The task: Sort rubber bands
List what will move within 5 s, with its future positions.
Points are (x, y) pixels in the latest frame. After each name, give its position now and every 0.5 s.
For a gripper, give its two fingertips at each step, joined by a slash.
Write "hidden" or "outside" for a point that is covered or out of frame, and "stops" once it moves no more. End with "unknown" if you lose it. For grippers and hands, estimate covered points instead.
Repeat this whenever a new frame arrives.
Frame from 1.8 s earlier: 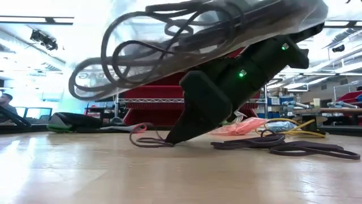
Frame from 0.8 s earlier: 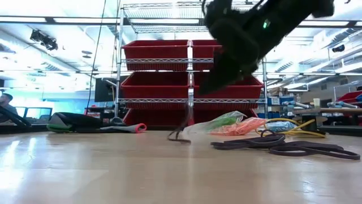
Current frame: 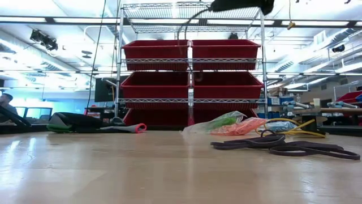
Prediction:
clear zipper bag of dark rubber bands: hidden hidden hidden hidden (161, 17) (215, 58) (225, 57) (219, 57) (212, 54) (201, 36) (197, 25)
dark rubber band: (191, 39) (194, 31) (197, 25) (196, 22) (189, 9) hidden hidden hidden hidden hidden hidden
robot's right gripper: (212, 8)/(212, 8) outside outside outside outside outside outside outside outside outside outside

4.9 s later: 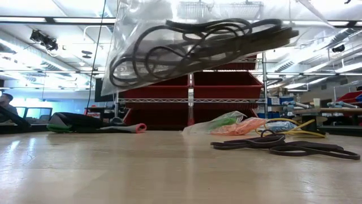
clear zipper bag of dark rubber bands: (201, 27) (183, 16) (175, 14) (181, 26) (185, 42) (169, 52) (156, 61) (163, 58) (164, 58) (164, 57) (170, 52)
dark rubber band: hidden hidden hidden (178, 20) (183, 49) (171, 69) (160, 80) (169, 75) (170, 75) (169, 75) (174, 70)
dark rubber band: (252, 140) (252, 140) (252, 140) (252, 140) (252, 140) (252, 140) (252, 140) (252, 140) (251, 140) (239, 110) (224, 49)
robot's left gripper: outside outside outside outside outside (139, 6)/(139, 6) (137, 9)/(136, 9) (142, 2)/(142, 2) (142, 2)/(142, 2) (142, 2)/(142, 2) outside
robot's right gripper: outside outside outside outside outside outside (259, 106)/(258, 106) (251, 134)/(251, 134) (245, 158)/(245, 158) (235, 109)/(235, 109) (214, 8)/(214, 8)

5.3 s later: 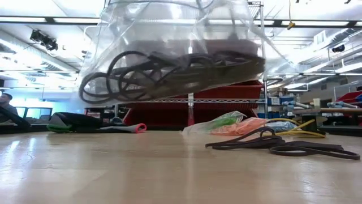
clear zipper bag of dark rubber bands: (178, 44) (184, 36) (184, 32) (180, 32) (184, 29) (200, 22) (207, 20) (200, 25) (198, 27) stops
dark rubber band: (182, 63) (187, 55) (187, 52) (183, 52) (188, 46) (207, 32) (214, 26) (205, 34) (201, 37) stops
dark rubber band: (227, 24) (203, 12) (185, 12) (170, 20) (162, 27) (165, 31) (164, 37) (157, 43) (154, 45) stops
dark rubber band: (308, 145) (308, 145) (308, 145) (308, 145) (308, 145) (308, 145) (308, 145) (308, 145) (303, 140) (278, 107) (225, 50)
dark rubber band: (294, 144) (294, 144) (294, 144) (294, 144) (294, 144) (294, 144) (294, 144) (294, 144) (294, 144) (294, 142) (300, 139)
robot's right gripper: outside outside outside outside outside (270, 3)/(269, 11) (322, 117)/(322, 115) (318, 150)/(318, 149) (312, 153)/(312, 153) (282, 71)/(282, 71) outside

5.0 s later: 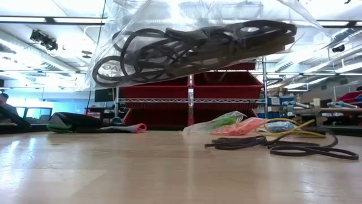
clear zipper bag of dark rubber bands: (198, 27) (199, 25) (200, 25) (206, 19) stops
dark rubber band: (200, 37) (203, 35) (204, 34) (210, 26) (209, 26) (208, 26) (207, 26) (208, 29) stops
dark rubber band: (153, 46) (156, 44) (156, 42) (161, 36) (160, 35) (159, 35) (159, 36) (160, 38) stops
dark rubber band: (225, 50) (212, 14) hidden hidden hidden hidden (185, 15) (189, 26) stops
dark rubber band: (315, 152) (315, 152) (315, 152) (315, 152) (315, 152) (315, 152) (315, 152) (315, 152) (315, 152) (310, 139) (298, 106)
robot's right gripper: outside outside outside outside outside outside outside outside (286, 8)/(280, 22) (330, 187)/(321, 176) (309, 106)/(309, 106)

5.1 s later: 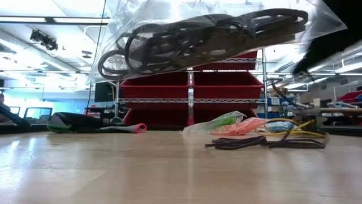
clear zipper bag of dark rubber bands: (206, 20) (210, 18) (210, 17) (211, 15) (211, 16) (214, 18) (212, 17) (208, 17) (204, 16) stops
dark rubber band: (207, 29) (213, 26) (213, 24) (214, 22) (213, 22) (217, 24) (215, 24) (210, 25) (204, 25) stops
dark rubber band: (159, 39) (165, 36) (163, 35) (164, 32) (164, 32) (169, 35) (166, 34) (162, 33) (156, 32) stops
dark rubber band: (191, 26) (196, 23) (196, 21) (197, 18) (197, 19) (200, 21) (198, 20) (194, 20) (188, 20) stops
dark rubber band: (295, 99) (240, 14) hidden hidden hidden hidden hidden (226, 9) stops
robot's right gripper: (297, 75)/(297, 75) outside outside outside outside outside outside outside (307, 86)/(303, 91) (305, 121)/(302, 124) (299, 158)/(298, 158)

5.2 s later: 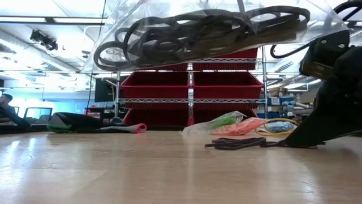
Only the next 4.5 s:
clear zipper bag of dark rubber bands: (205, 16) (205, 16) (206, 12) hidden hidden (218, 12) (221, 35) (224, 59) (226, 73) (228, 72)
dark rubber band: (206, 25) (205, 25) (209, 20) hidden hidden (226, 12) (225, 46) (224, 80) (223, 99) (226, 98)
dark rubber band: (158, 32) (157, 32) (159, 27) hidden hidden (176, 16) (181, 49) (186, 83) (189, 103) (193, 102)
dark rubber band: (191, 21) (190, 22) (193, 15) hidden hidden hidden hidden hidden (212, 93) (215, 92)
dark rubber band: (224, 10) (223, 11) (226, 7) hidden hidden hidden hidden hidden (240, 86) (243, 85)
dark rubber band: (293, 144) (295, 76) hidden hidden hidden hidden hidden hidden (247, 86) (249, 85)
robot's left gripper: outside outside outside outside outside outside outside (191, 8)/(191, 8) stops
robot's right gripper: (296, 157)/(296, 157) (264, 28)/(264, 28) outside outside outside outside outside outside outside outside

